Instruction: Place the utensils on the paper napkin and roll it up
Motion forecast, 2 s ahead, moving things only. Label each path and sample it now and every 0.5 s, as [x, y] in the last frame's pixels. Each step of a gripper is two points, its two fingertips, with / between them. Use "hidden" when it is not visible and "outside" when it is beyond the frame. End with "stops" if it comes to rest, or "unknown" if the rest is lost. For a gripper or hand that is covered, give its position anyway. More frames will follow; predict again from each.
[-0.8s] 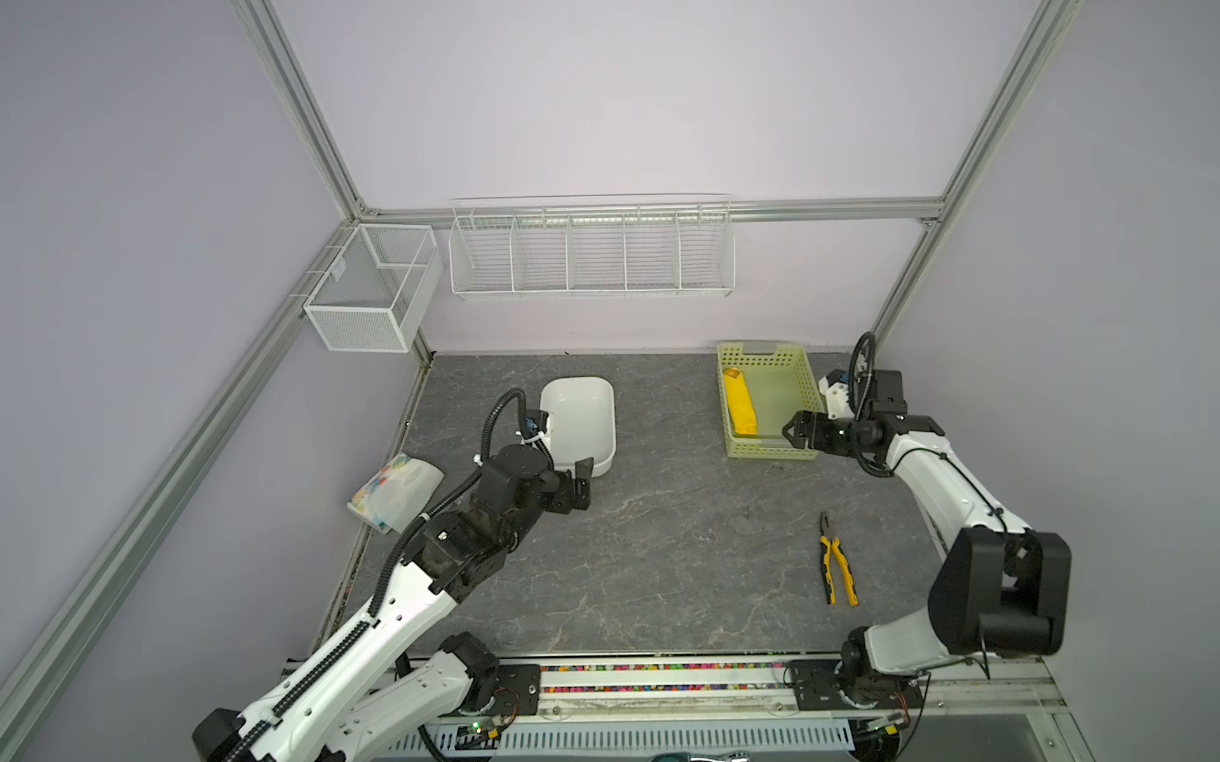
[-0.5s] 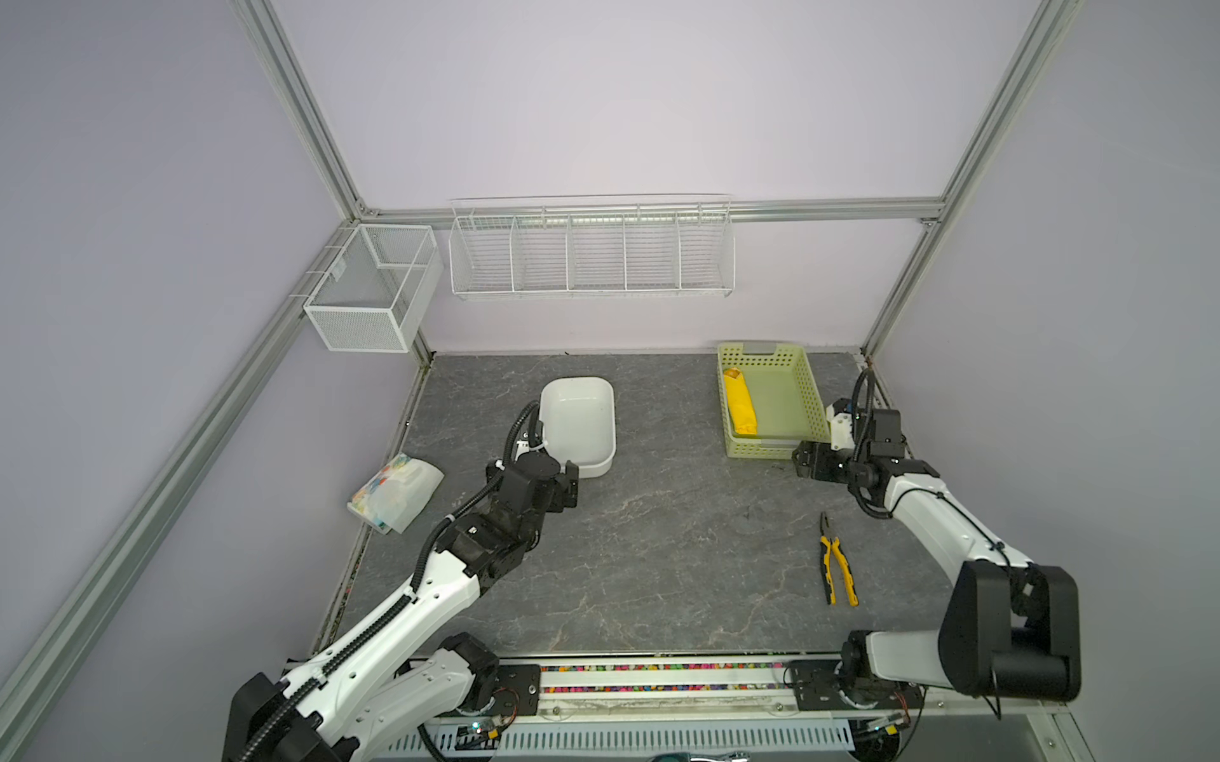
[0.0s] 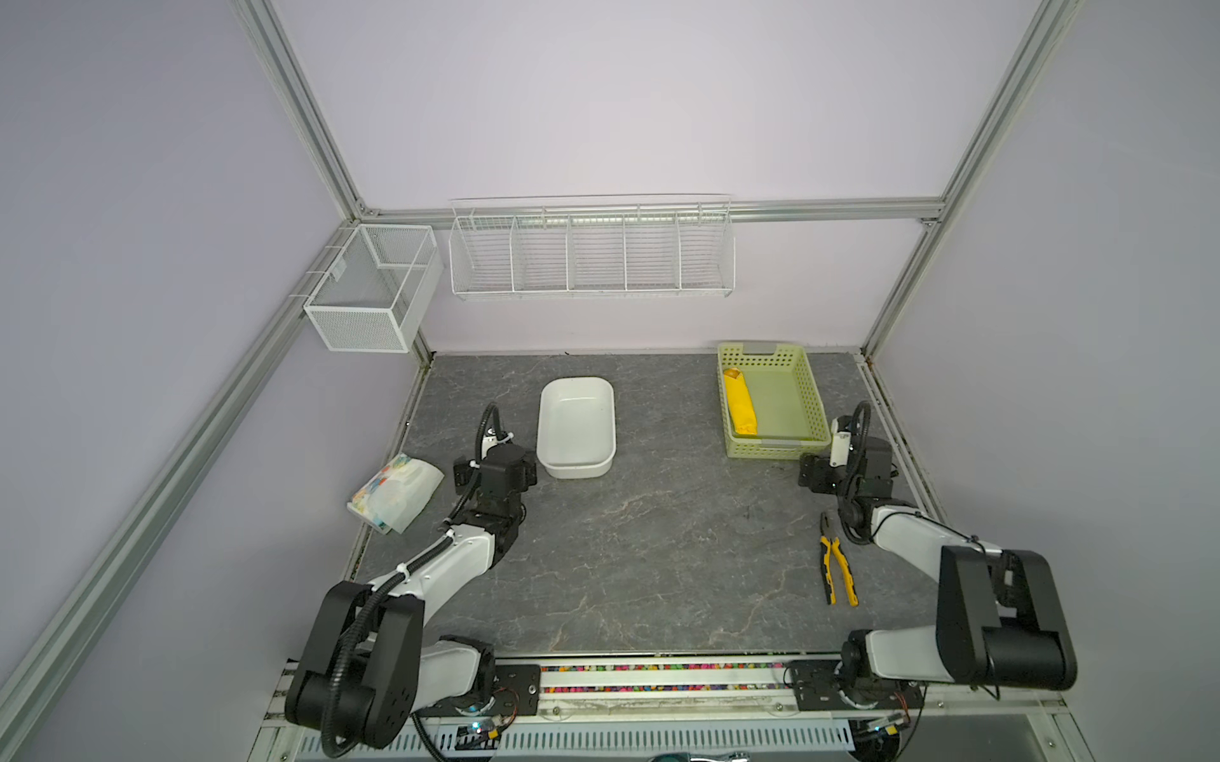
left gripper: [532, 457]/[459, 465] [513, 450]/[505, 463] stops

